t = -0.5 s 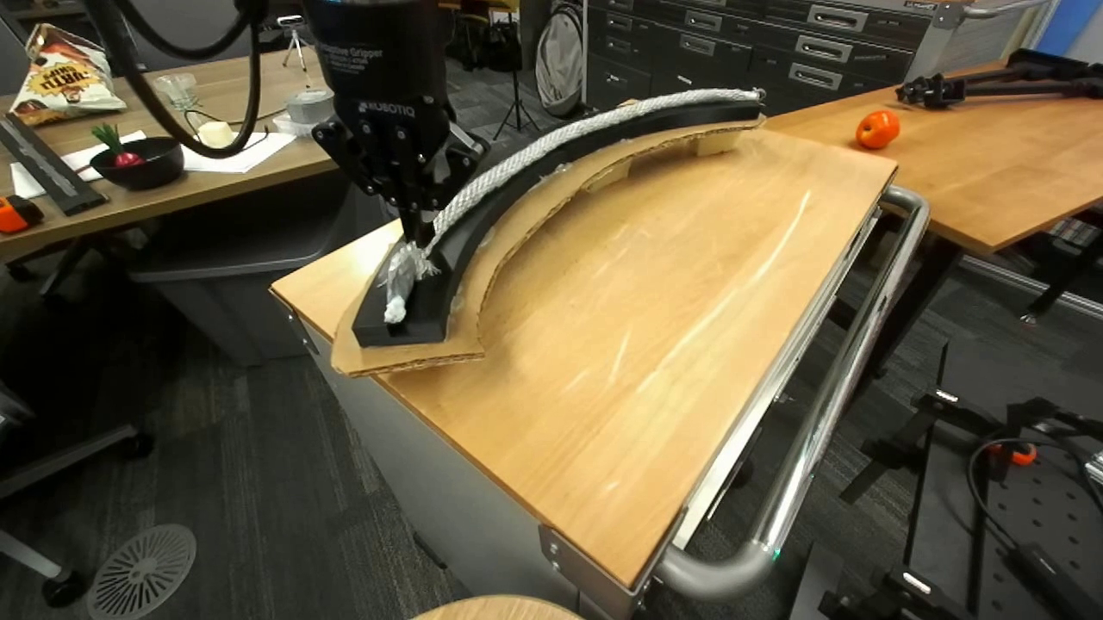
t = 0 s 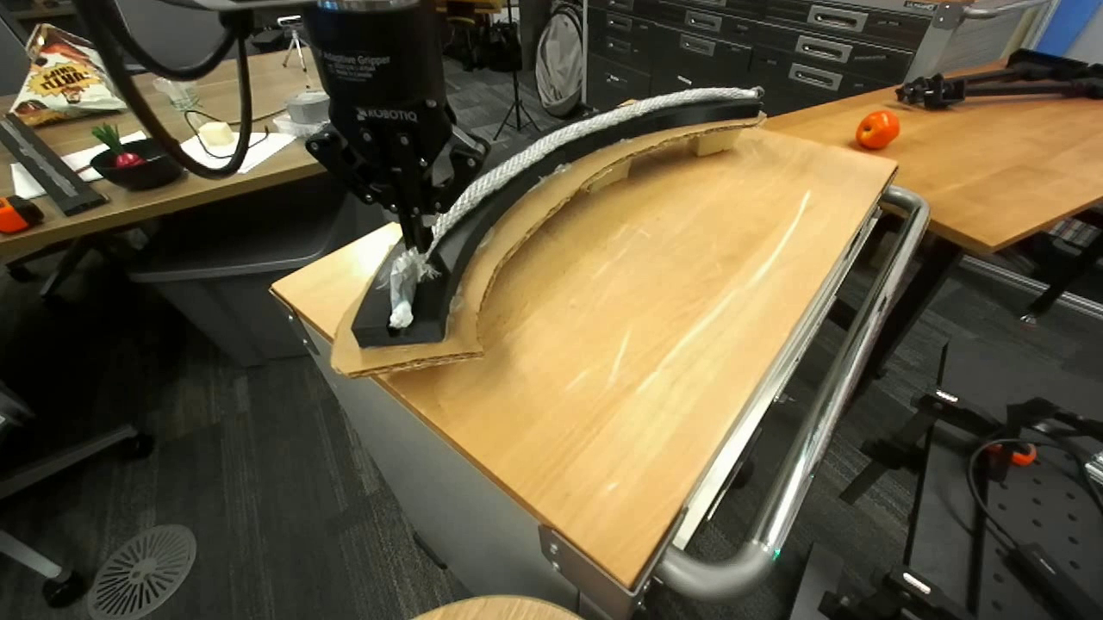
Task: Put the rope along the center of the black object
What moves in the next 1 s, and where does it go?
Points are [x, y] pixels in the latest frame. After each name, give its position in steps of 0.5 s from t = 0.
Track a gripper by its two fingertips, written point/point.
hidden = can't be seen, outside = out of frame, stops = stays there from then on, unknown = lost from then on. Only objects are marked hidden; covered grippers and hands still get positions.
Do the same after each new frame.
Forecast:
gripper: [417, 245]/[423, 246] [402, 229]/[458, 231] [399, 59]/[525, 85]

